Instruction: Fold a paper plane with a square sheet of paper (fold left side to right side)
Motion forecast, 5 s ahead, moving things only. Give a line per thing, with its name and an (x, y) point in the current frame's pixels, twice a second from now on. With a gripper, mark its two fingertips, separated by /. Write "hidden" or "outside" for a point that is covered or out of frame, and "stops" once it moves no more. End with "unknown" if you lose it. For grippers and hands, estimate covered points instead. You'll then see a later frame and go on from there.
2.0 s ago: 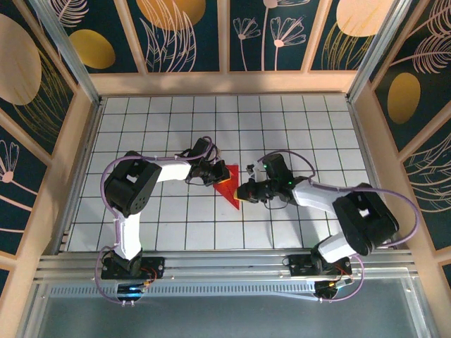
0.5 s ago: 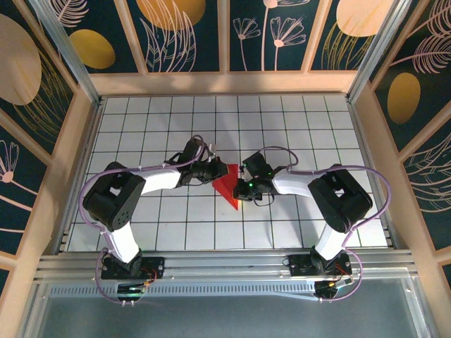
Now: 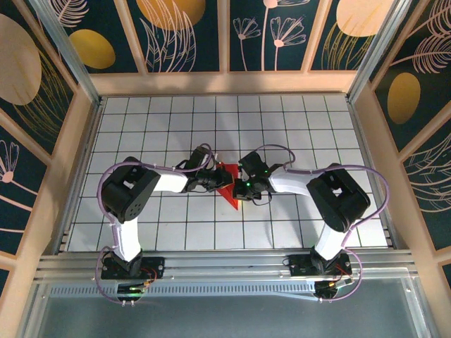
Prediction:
robot's left gripper: (233, 181)/(233, 181) (232, 180)/(233, 180) (232, 174)/(232, 174) (227, 164)/(228, 164) (215, 145)/(215, 145) (213, 160)/(213, 160) (224, 168)/(224, 168) (229, 167)/(229, 167) (227, 171)/(227, 171) stops
robot's right gripper: (236, 197)/(236, 197) (236, 198)/(236, 198) (236, 197)/(236, 197) (235, 195)/(235, 195) (235, 195)/(235, 195) (236, 194)/(236, 194) (236, 194)/(236, 194) (237, 194)/(237, 193) (237, 193)/(237, 193) (233, 186)/(233, 186) (229, 189)/(229, 189)

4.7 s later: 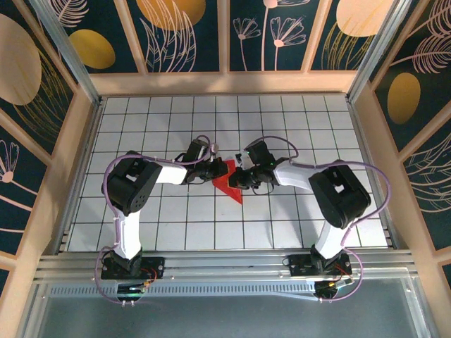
red paper sheet: (228, 180) (228, 180) (228, 180) (227, 180) (227, 181) (227, 181) (227, 180) (232, 166) (234, 146) (227, 147) (226, 147)
robot's left gripper: (227, 171)/(227, 171) (227, 171)/(227, 171) (228, 171)/(228, 171) (228, 172)/(229, 172) (229, 171)/(229, 171) (222, 148)/(227, 146) (198, 164)/(206, 161) (189, 156)/(201, 150) (203, 135)/(209, 134) (222, 135)/(226, 135) (224, 136)/(224, 136)
robot's right gripper: (229, 185)/(229, 185) (229, 188)/(229, 188) (233, 195)/(233, 195) (237, 201)/(237, 201) (244, 213)/(244, 213) (239, 180)/(246, 182) (230, 176)/(236, 177) (235, 167)/(235, 167) (243, 142)/(243, 142) (234, 146)/(234, 146) (233, 146)/(233, 146)

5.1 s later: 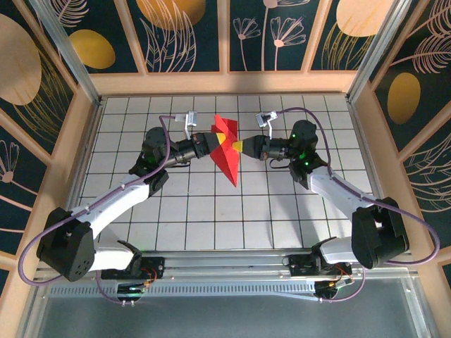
red paper sheet: (225, 147) (225, 144) (228, 143) (229, 143) (231, 140) (232, 143) (234, 160) (240, 168) stops
robot's left gripper: (224, 135)/(224, 135) (222, 133)/(223, 133) (226, 132)/(226, 132) (228, 132)/(228, 132) (221, 133)/(226, 132) (160, 143)/(173, 136) (137, 154)/(151, 144) (139, 154)/(153, 144) (140, 154)/(155, 144) (143, 155)/(158, 145) (152, 155)/(167, 146)
robot's right gripper: (233, 146)/(233, 146) (249, 139)/(254, 138) (238, 164)/(242, 165) (234, 153)/(237, 153) (238, 150)/(238, 150) (235, 146)/(235, 146) (240, 165)/(240, 164) (240, 171)/(241, 171) (238, 177)/(238, 177) (229, 180)/(239, 174) (225, 167)/(247, 163)

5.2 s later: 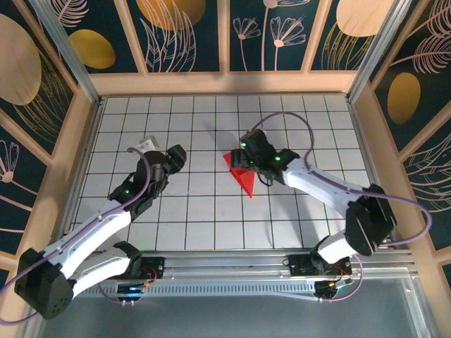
red paper sheet: (241, 169) (241, 169) (241, 169) (241, 169) (235, 162) (232, 157) (232, 160) (232, 165) (232, 167) (232, 176) (231, 186)
robot's left gripper: (164, 156)/(179, 148) (200, 163)/(211, 157) (221, 166)/(230, 160) (231, 164)/(234, 162) (229, 155)/(229, 155) (221, 149)/(221, 149) (225, 154)/(225, 154) (225, 156)/(225, 157) (224, 159)/(224, 159) (223, 161)/(223, 161) (208, 168)/(217, 169)
robot's right gripper: (236, 157)/(259, 157) (276, 152)/(291, 163) (287, 150)/(297, 163) (288, 153)/(298, 166) (289, 154)/(299, 166) (272, 159)/(280, 161) (247, 165)/(252, 163) (238, 162)/(241, 161) (237, 158)/(240, 157) (238, 155)/(239, 155) (237, 171)/(238, 171)

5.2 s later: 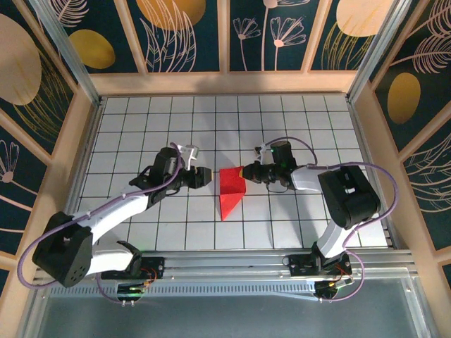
red paper sheet: (231, 189) (233, 190) (235, 190) (235, 191) (235, 191) (236, 191) (237, 190) (240, 190) (243, 189) stops
robot's left gripper: (202, 171)/(212, 173) (222, 186)/(233, 192) (232, 195)/(244, 203) (226, 196)/(237, 205) (228, 199)/(235, 204) (229, 203)/(230, 203) (233, 204)/(233, 205) (234, 205)/(234, 205) (239, 202)/(239, 202) stops
robot's right gripper: (240, 175)/(240, 175) (243, 175)/(243, 175) (244, 176)/(245, 176) (245, 177)/(245, 177) (245, 177)/(245, 177) (247, 174)/(251, 176) (279, 163)/(285, 168) (279, 169)/(286, 175) (273, 175)/(279, 180) (258, 179)/(264, 183) (254, 180)/(260, 184)

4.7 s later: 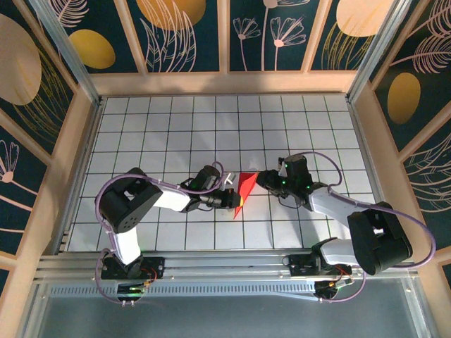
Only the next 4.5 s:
robot's left gripper: (242, 202)/(242, 202) (242, 202)/(242, 202) (242, 202)/(242, 202) (241, 202)/(241, 202) (241, 202)/(241, 202) (240, 201)/(242, 201) (232, 197)/(237, 195) (234, 194)/(239, 192) stops
robot's right gripper: (256, 180)/(263, 184) (251, 182)/(257, 187) (248, 184)/(254, 188) (246, 183)/(252, 187) (244, 185)/(250, 189) stops

